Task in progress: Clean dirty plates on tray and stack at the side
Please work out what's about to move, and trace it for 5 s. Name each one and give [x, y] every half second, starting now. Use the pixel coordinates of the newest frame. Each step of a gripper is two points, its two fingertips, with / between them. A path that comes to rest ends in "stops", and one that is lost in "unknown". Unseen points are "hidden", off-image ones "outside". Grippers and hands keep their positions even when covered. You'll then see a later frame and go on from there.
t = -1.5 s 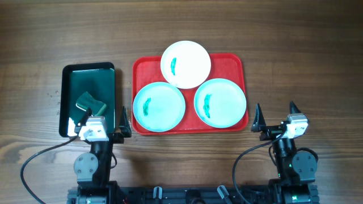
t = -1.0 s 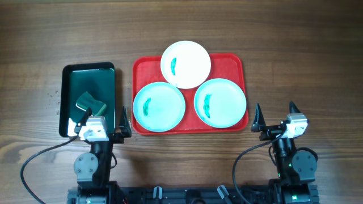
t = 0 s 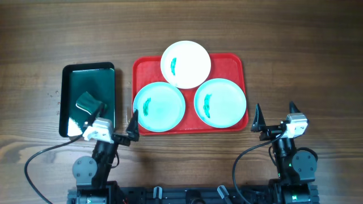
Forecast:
robot's left gripper: [106, 104]/[136, 111] [110, 97]/[141, 115] [82, 77]/[110, 63] [77, 110]/[94, 89] [86, 110]/[94, 100] [83, 116]/[97, 99] [94, 113]/[102, 102] [97, 113]/[98, 113] [87, 105]/[88, 103] [103, 117]/[105, 114] [88, 114]/[97, 102]

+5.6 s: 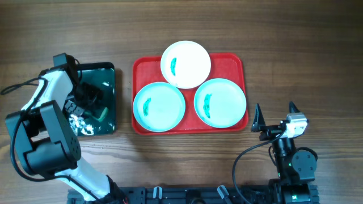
green sponge: [96, 111] [94, 104] [86, 81] [109, 80] [152, 105] [160, 109] stops
robot's left gripper: [89, 118]/[101, 102] [94, 110]/[94, 110] [90, 98]/[90, 98] [122, 76]/[122, 76] [157, 107]/[169, 104] [105, 95]/[130, 78] [99, 109]/[123, 91] [101, 110]/[125, 91] [101, 109]/[125, 91] [122, 104]/[131, 98] [151, 112]/[161, 107]
robot's right gripper: [258, 104]/[290, 102] [258, 104]/[290, 102] [258, 104]/[290, 102] [258, 104]/[290, 102] [258, 104]/[290, 102] [258, 104]/[290, 102] [248, 122]/[255, 103] [196, 82]/[208, 83] [173, 98]/[185, 96] [182, 101]/[183, 101] [183, 101]/[183, 101]

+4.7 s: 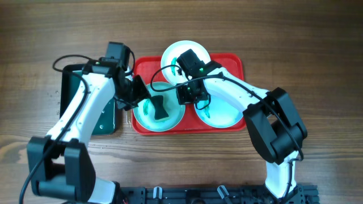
green sponge: [159, 108] [159, 108] [152, 110] [154, 104] [135, 103] [100, 104] [93, 105] stops
mint green plate: [159, 107] [159, 107] [159, 106] [159, 106] [159, 107] [158, 95] [161, 84] [199, 64] [261, 53] [272, 66] [273, 66]
robot's left gripper: [139, 103]/[150, 96] [156, 110]/[162, 107] [149, 107]/[149, 107] [152, 97]/[152, 97] [129, 103]/[129, 103] [91, 98]/[91, 98] [86, 101]/[86, 101] stops
robot's right gripper: [183, 101]/[183, 101] [183, 102]/[183, 101] [183, 102]/[183, 102] [183, 102]/[183, 102] [183, 103]/[183, 103] [184, 81]/[184, 81] [167, 71]/[167, 71] [203, 57]/[204, 57] [293, 69]/[294, 70] [267, 53]/[280, 62] [196, 61]/[215, 61]

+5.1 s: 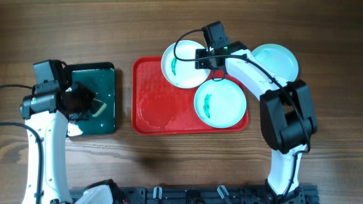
green sponge: [94, 107] [95, 106] [120, 95] [150, 103] [141, 105] [147, 109] [122, 102] [103, 103] [87, 107] stops
white plate: [186, 64] [178, 67] [162, 97] [158, 103] [157, 103] [157, 104] [157, 103] [160, 88] [164, 69] [257, 65] [274, 65]
robot's left gripper: [89, 102]/[89, 102] [89, 101]/[89, 101] [117, 94]/[117, 94] [150, 98]/[150, 98] [137, 103]/[137, 103] [150, 104]/[150, 104] [117, 95]/[117, 95] [79, 102]/[79, 102] stops
robot's right gripper: [201, 61]/[215, 61] [201, 67]/[202, 67] [185, 95]/[185, 95] [181, 99]/[181, 99] [181, 99]/[181, 99] [180, 99]/[180, 99] [178, 99]/[179, 99] [173, 61]/[173, 61] [187, 61]/[187, 61] [303, 67]/[303, 67] [265, 77]/[279, 85]

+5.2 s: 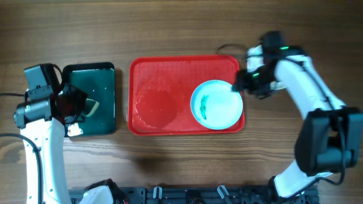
green sponge: [87, 107] [87, 107] [88, 107] [88, 107] [103, 101] [117, 95] [151, 100] [162, 110] [154, 112] [153, 112] [118, 100]
light blue plate: [217, 105] [217, 105] [217, 105] [217, 105] [202, 106] [188, 106] [171, 108] [169, 110] [168, 110] [169, 111] [168, 104]
robot's left gripper: [80, 102]/[80, 102] [80, 102]/[80, 102] [80, 102]/[81, 102] [81, 102]/[81, 102] [81, 102]/[81, 102] [93, 95]/[93, 94] [153, 100]/[153, 100] [167, 106]/[167, 106] [163, 106]/[163, 106] [147, 113]/[147, 113] [104, 93]/[104, 93]
robot's right gripper: [233, 91]/[248, 93] [231, 102]/[243, 100] [231, 102]/[241, 101] [232, 101]/[244, 99] [222, 103]/[230, 103] [220, 104]/[220, 104] [194, 108]/[194, 108] [194, 108]/[194, 108] [193, 109]/[193, 109] [192, 110]/[193, 110] [189, 102]/[190, 102]

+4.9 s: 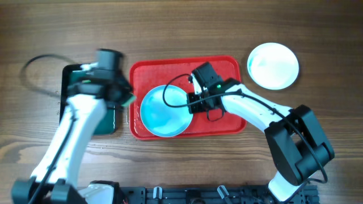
green sponge: [125, 99] [88, 105] [88, 105] [88, 105] [89, 104] [91, 104] [89, 104] [87, 103] stops
light blue plate: [167, 111] [173, 80] [198, 68] [264, 48] [273, 66] stops
robot's left gripper: [122, 92]/[122, 92] [81, 102]/[81, 102] [81, 102]/[81, 102] [81, 103]/[81, 103] [80, 100]/[80, 100] [78, 111]/[89, 91] [82, 110]/[103, 93] [84, 114]/[107, 100] stops
robot's right gripper: [190, 107]/[190, 107] [193, 68]/[193, 68] [174, 65]/[175, 64] [294, 55]/[294, 55] [277, 64]/[292, 75] [233, 63]/[261, 66] [263, 118]/[293, 122] [264, 116]/[282, 134] [276, 101]/[293, 117] [261, 101]/[288, 101] [263, 103]/[295, 102]

